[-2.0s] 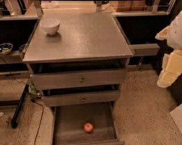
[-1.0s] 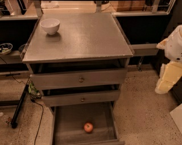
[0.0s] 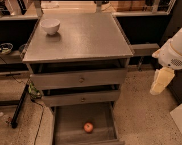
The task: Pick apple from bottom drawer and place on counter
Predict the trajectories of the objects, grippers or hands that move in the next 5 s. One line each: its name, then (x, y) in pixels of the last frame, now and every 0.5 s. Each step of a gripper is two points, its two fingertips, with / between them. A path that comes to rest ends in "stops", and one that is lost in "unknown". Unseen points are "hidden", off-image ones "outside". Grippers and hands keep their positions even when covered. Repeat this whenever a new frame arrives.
white gripper with yellow fingers: (153, 56)/(153, 93) (145, 58)/(147, 96) (138, 61)/(140, 99) (132, 64)/(135, 101) (129, 65)/(132, 102) (127, 69)/(131, 106) (124, 76)/(127, 113) (121, 83)/(124, 118) (122, 84)/(125, 119) (127, 86)/(128, 122) (126, 87)/(127, 122)

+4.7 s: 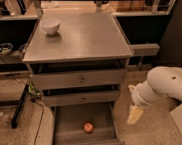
white gripper with yellow fingers: (129, 87)/(130, 123) (125, 88)/(125, 122) (121, 89)/(121, 122) (118, 90)/(118, 122) (117, 91)/(116, 123) (114, 94)/(113, 124) (111, 98)/(110, 128) (110, 102)/(108, 131) (108, 102)/(106, 130) (106, 103)/(103, 130) (105, 103)/(102, 130)

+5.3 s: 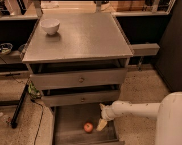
white gripper with yellow fingers: (100, 104)/(98, 130) (99, 105)/(97, 131) (95, 109)/(94, 135) (94, 110)/(94, 135) (92, 111)/(91, 135) (91, 112)/(90, 135) (92, 113)/(90, 136) (91, 113)/(90, 136) (91, 115)/(89, 138) (90, 116)/(88, 138) (89, 117)/(87, 139)

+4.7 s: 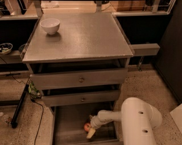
red apple: (88, 127) (88, 127) (88, 128) (88, 128) (88, 129) (88, 129) (88, 128) (88, 126) (89, 125) (92, 123) (99, 120)
white gripper with yellow fingers: (90, 116)/(88, 138) (88, 117)/(87, 139) (87, 119)/(86, 138) (86, 122)/(85, 135) (86, 123)/(85, 134) (85, 124)/(85, 135) (85, 123)/(85, 134) (86, 121)/(86, 132) (86, 120)/(86, 131) (90, 118)/(89, 130) (97, 114)/(96, 126)

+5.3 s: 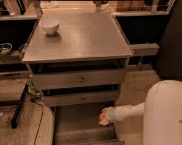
red apple: (104, 117) (104, 116) (104, 114) (106, 109) (108, 107) (111, 105) (116, 100) (114, 95) (114, 90) (115, 87) (116, 80)
white gripper with yellow fingers: (102, 111)/(100, 123) (102, 110)/(100, 122) (102, 108)/(100, 120) (104, 103)/(102, 116) (106, 101)/(104, 114) (108, 98)/(107, 112) (113, 93)/(111, 107) (111, 88)/(110, 103) (111, 83)/(110, 99) (111, 79)/(110, 95) (112, 72)/(111, 89)

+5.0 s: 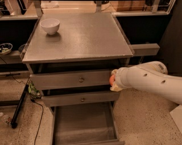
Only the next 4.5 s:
red apple: (116, 80) (118, 77) (119, 73) (121, 65) (123, 58) (123, 50) (123, 42) (122, 41) (121, 37) (117, 38)
white gripper with yellow fingers: (112, 72)/(111, 89) (113, 69)/(113, 85) (115, 65)/(114, 82) (117, 56)/(116, 74) (118, 49)/(118, 67) (118, 41)/(118, 60) (118, 33)/(118, 52) (117, 32)/(117, 50) (116, 29)/(116, 46) (112, 30)/(113, 47)

